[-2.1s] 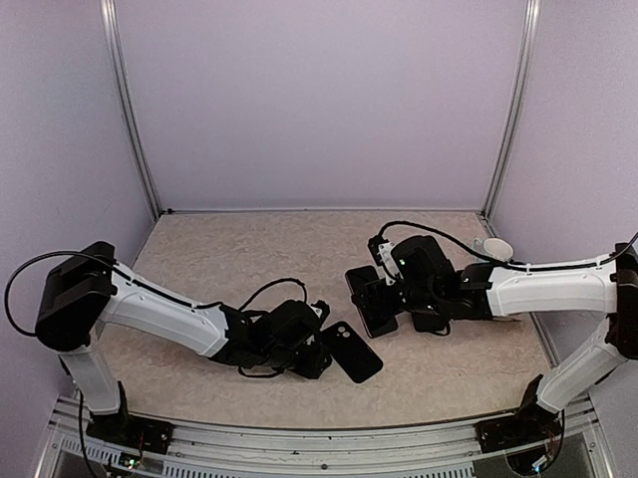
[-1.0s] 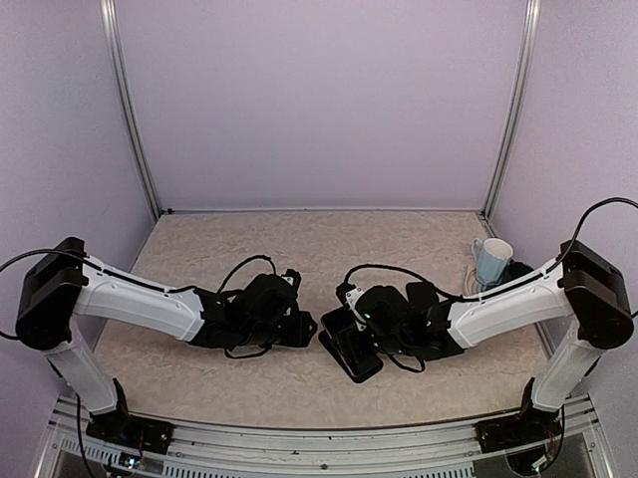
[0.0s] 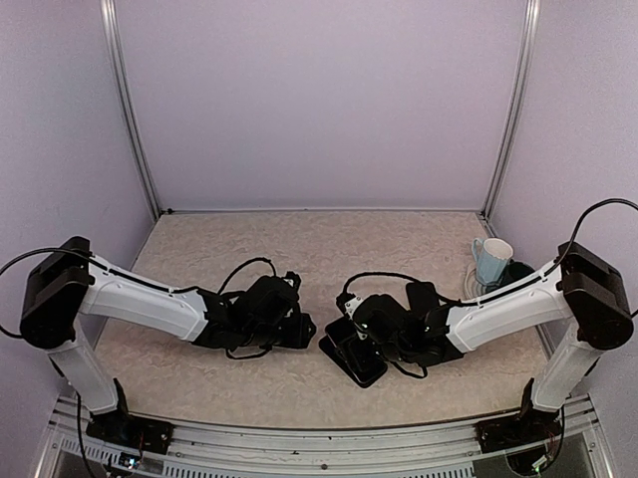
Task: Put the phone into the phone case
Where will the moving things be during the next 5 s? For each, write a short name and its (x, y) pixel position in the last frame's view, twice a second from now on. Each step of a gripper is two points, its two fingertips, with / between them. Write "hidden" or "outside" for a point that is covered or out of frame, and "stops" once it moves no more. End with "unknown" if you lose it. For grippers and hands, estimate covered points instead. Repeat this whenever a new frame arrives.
robot's left gripper: (295, 327)/(314, 329) (300, 324)/(325, 327) (308, 326)/(329, 330) (298, 327)/(314, 331) (320, 363)/(330, 369) (320, 362)/(328, 367) (317, 347)/(326, 352) (313, 330)/(322, 335) (315, 328)/(324, 331) (322, 342)/(331, 345) (323, 342)/(332, 345)
robot's right gripper: (338, 351)/(362, 335) (337, 356)/(361, 338) (329, 366)/(360, 341) (346, 318)/(363, 307) (346, 331)/(358, 325) (349, 338)/(355, 335) (352, 338)/(358, 335) (356, 339)/(370, 333) (357, 315)/(365, 312) (358, 326)/(362, 325) (361, 327)/(362, 327)

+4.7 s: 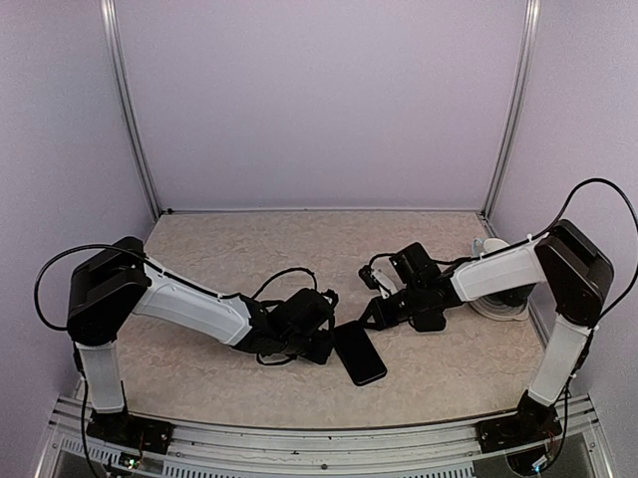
robot's left gripper: (323, 342)/(332, 345) (322, 341)/(332, 345) (321, 320)/(338, 326) (333, 318)/(344, 321) (334, 327)/(344, 331) (340, 326)/(348, 329) (353, 338)/(360, 341) (356, 345)/(363, 348) (356, 345)/(363, 348) (327, 313)/(341, 317) (335, 320)/(342, 323)
robot's right gripper: (359, 326)/(361, 325) (361, 328)/(363, 328) (362, 330)/(365, 330) (363, 332)/(366, 331) (363, 332)/(366, 332) (364, 333)/(367, 332) (364, 334)/(367, 334) (374, 343)/(384, 340) (377, 363)/(383, 361) (375, 359)/(380, 358) (374, 358)/(378, 357)

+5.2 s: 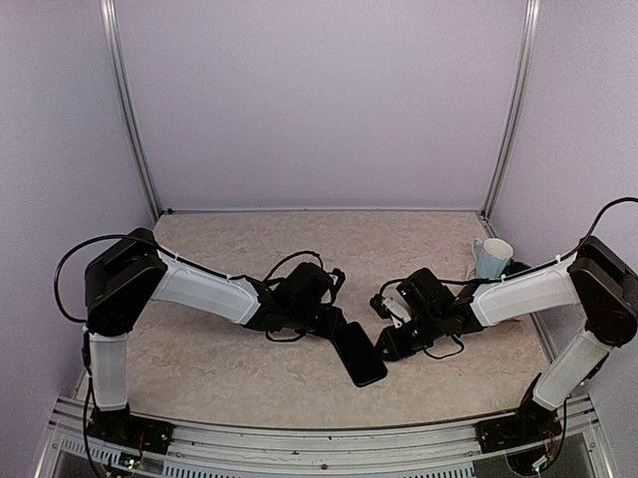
robot's left gripper: (337, 324)/(345, 326) (338, 326)/(344, 329) (344, 329)/(349, 331) (348, 331)/(352, 334) (347, 334)/(352, 336) (327, 347)/(333, 350) (336, 334)/(342, 337) (334, 342)/(340, 345) (334, 345)/(340, 348) (316, 331)/(332, 337) (302, 316)/(324, 320)
robot's right gripper: (374, 358)/(378, 356) (373, 356)/(378, 355) (372, 354)/(378, 352) (369, 334)/(377, 332) (359, 334)/(360, 334) (357, 336)/(358, 336) (357, 336)/(358, 336) (358, 336)/(358, 336) (359, 336)/(362, 336) (360, 351)/(395, 338) (347, 376)/(384, 358)

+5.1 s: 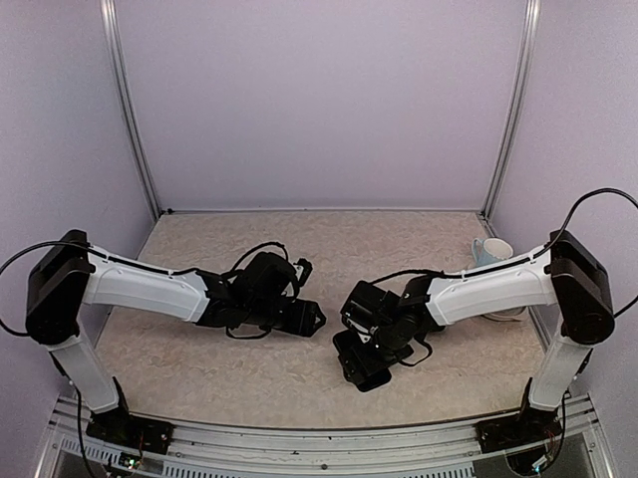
black smartphone: (362, 358) (361, 358) (365, 355) (370, 346) (371, 341) (368, 339) (363, 339) (356, 351) (358, 351) (359, 355) (368, 349)
black phone case: (362, 360) (361, 360) (365, 356) (370, 347) (371, 342) (368, 340) (363, 340) (356, 351) (358, 351) (359, 355) (368, 349)
robot's left gripper: (302, 316)/(324, 321) (302, 320)/(324, 325) (316, 323)/(343, 322) (340, 333)/(354, 326) (352, 326)/(356, 324) (362, 331)/(364, 330) (364, 331)/(366, 334) (353, 345)/(355, 349) (358, 346)/(360, 350) (358, 347)/(359, 351) (367, 340)/(369, 345)
robot's right gripper: (346, 377)/(383, 359) (352, 370)/(378, 357) (355, 368)/(380, 353) (358, 358)/(384, 344) (361, 354)/(387, 341) (357, 354)/(385, 339) (385, 312)/(398, 281) (383, 334)/(380, 299) (381, 335)/(377, 309) (374, 335)/(374, 333) (381, 340)/(376, 318)

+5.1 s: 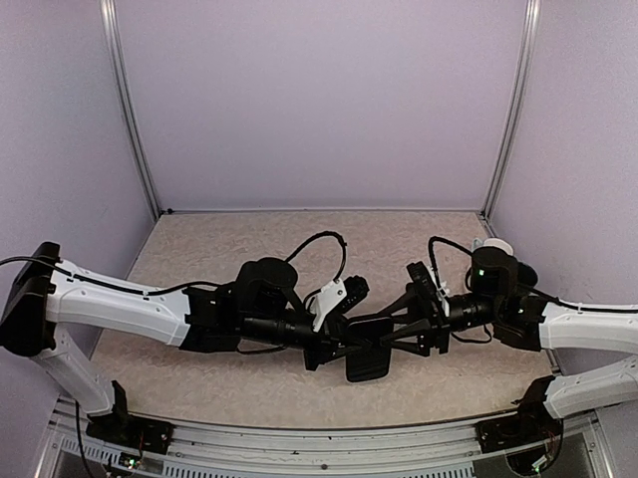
black smartphone: (369, 349) (370, 348) (375, 338) (376, 337) (377, 337) (379, 335) (381, 327) stops
black phone case: (369, 349) (370, 348) (375, 338) (376, 337) (377, 337) (379, 335) (381, 327) stops
robot's left gripper: (368, 340)/(369, 344) (368, 339)/(370, 344) (355, 306)/(366, 329) (362, 300)/(369, 324) (379, 316)/(380, 321) (370, 304)/(378, 326) (359, 303)/(366, 331) (372, 325)/(373, 329) (362, 294)/(372, 321) (375, 297)/(376, 300) (373, 292)/(380, 311)
robot's right gripper: (381, 342)/(376, 319) (380, 333)/(379, 329) (388, 324)/(388, 319) (390, 324)/(389, 319) (392, 323)/(391, 318) (393, 321)/(392, 317) (396, 314)/(395, 309) stops

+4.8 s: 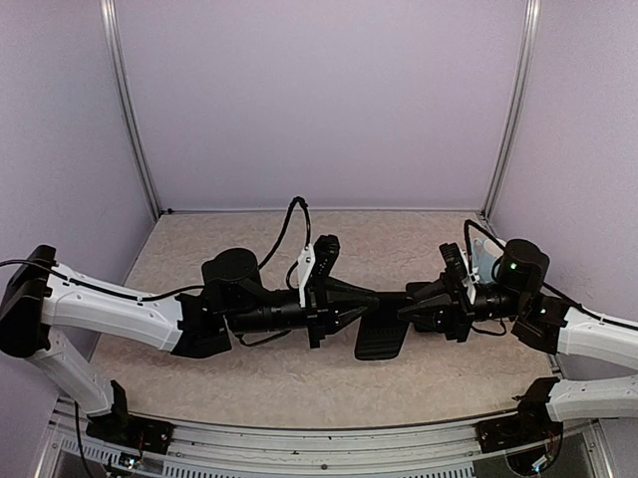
black smartphone: (384, 326) (385, 319) (387, 317) (387, 318) (386, 320) (388, 317) (396, 309) (379, 304) (373, 310) (374, 321) (362, 306)
black phone case: (384, 326) (385, 319) (387, 317) (387, 318) (386, 320) (388, 317) (396, 309) (379, 304) (373, 311) (374, 322) (362, 307)
robot's left gripper: (375, 297)/(377, 302) (373, 303)/(380, 325) (383, 327)/(384, 331) (382, 327)/(383, 332) (380, 328)/(382, 333) (379, 310)/(390, 337) (397, 313)/(400, 320) (366, 307)/(369, 312) (358, 315)/(361, 321) (362, 326)/(364, 332) (354, 315)/(357, 320)
robot's right gripper: (399, 313)/(397, 308) (401, 304)/(400, 299) (402, 303)/(401, 298) (403, 314)/(390, 273) (388, 305)/(384, 294) (395, 303)/(393, 296) (412, 292)/(409, 285) (415, 322)/(409, 259) (394, 325)/(388, 283) (387, 316)/(386, 310) (399, 313)/(397, 259)

